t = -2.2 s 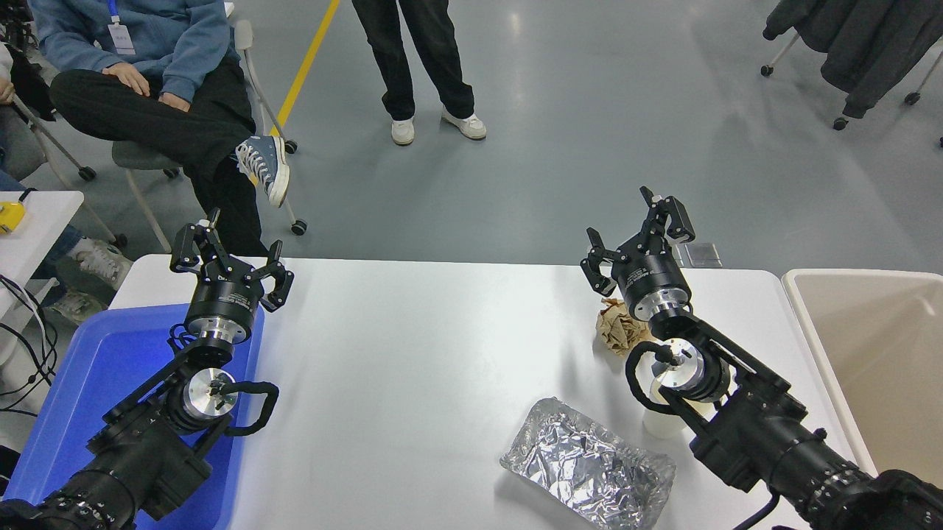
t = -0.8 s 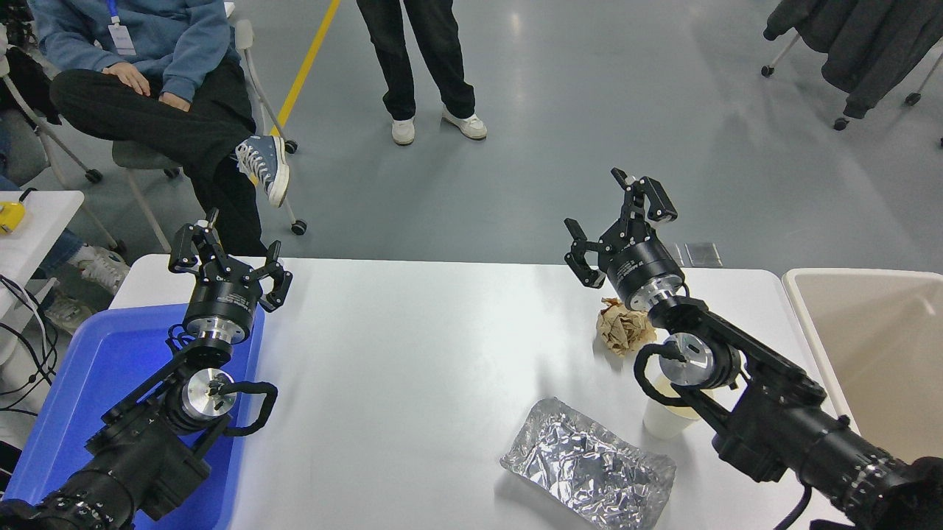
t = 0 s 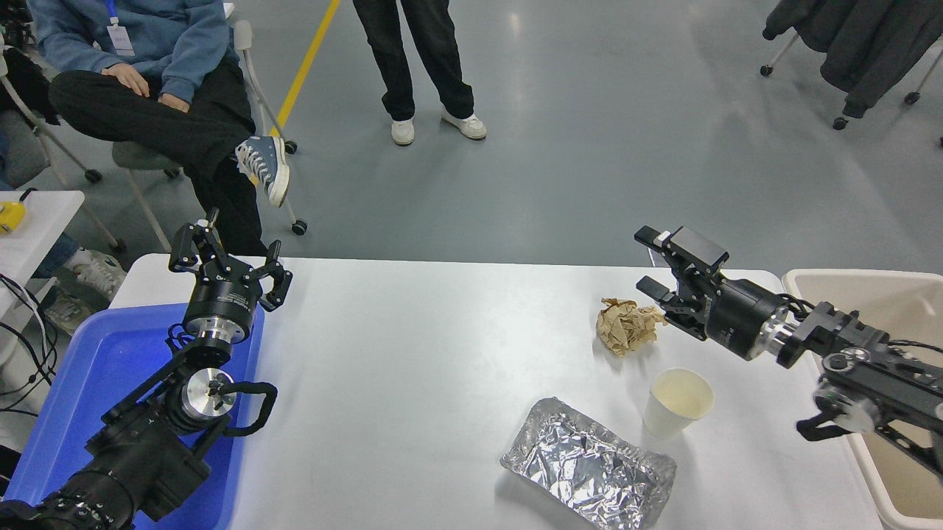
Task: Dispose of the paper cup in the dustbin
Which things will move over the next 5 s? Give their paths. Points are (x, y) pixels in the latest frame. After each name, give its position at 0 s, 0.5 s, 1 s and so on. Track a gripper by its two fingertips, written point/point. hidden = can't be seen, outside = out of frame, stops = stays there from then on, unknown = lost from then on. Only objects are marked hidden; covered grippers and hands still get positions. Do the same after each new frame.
white paper cup: (675, 403) (675, 403) (675, 403) (675, 403) (676, 404) (679, 405) (680, 402) (686, 363) (785, 243) (883, 132) hidden
robot's right gripper: (637, 220)/(633, 267) (656, 318)/(688, 326) (674, 364)/(712, 357) (676, 383)/(713, 371) (673, 391)/(703, 380) (680, 396)/(690, 392) (687, 397)/(687, 397) (694, 365)/(694, 365) (759, 238)/(759, 238) (925, 138)/(925, 138) outside

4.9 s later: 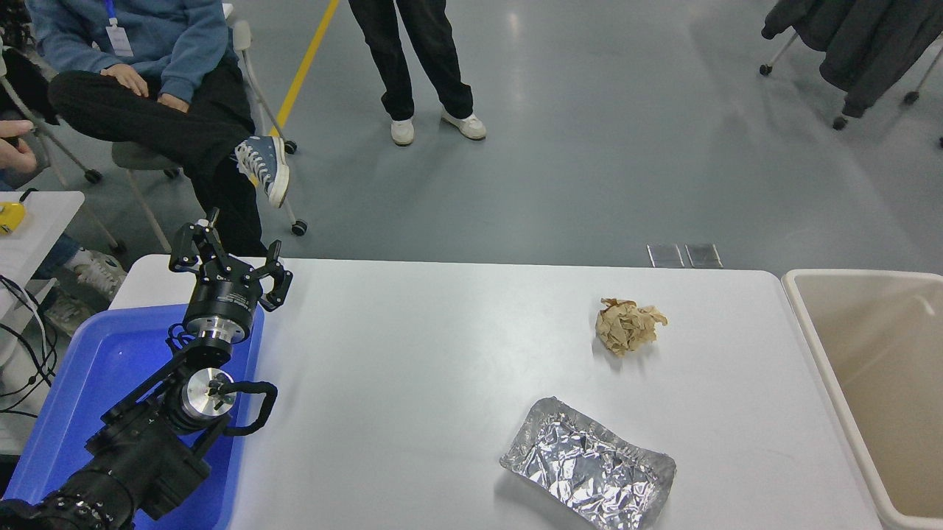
robot's right gripper: outside outside outside outside outside/(914, 390) (809, 213)/(786, 271) (680, 187)/(686, 243) (599, 254)/(633, 281) (552, 251)/(582, 275) (574, 167)/(565, 223) (633, 156)/(593, 206)

